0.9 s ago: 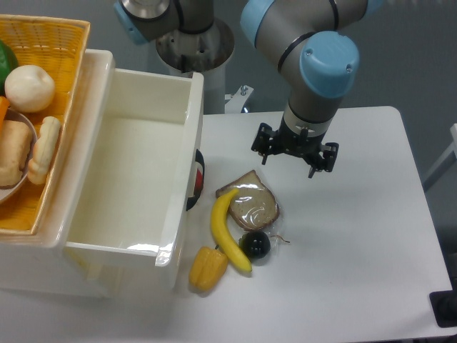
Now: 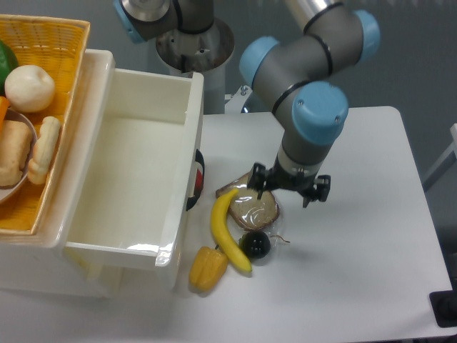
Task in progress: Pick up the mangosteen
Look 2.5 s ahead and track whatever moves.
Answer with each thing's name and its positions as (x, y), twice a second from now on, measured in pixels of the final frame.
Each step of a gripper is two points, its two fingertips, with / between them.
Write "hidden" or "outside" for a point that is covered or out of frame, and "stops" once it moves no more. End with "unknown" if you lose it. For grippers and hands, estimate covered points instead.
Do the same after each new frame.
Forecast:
gripper: (304, 204)/(262, 195) (287, 225)/(247, 227) (280, 233)/(242, 234) (279, 241)/(242, 242) (278, 243)/(241, 244) (269, 244)/(247, 245)

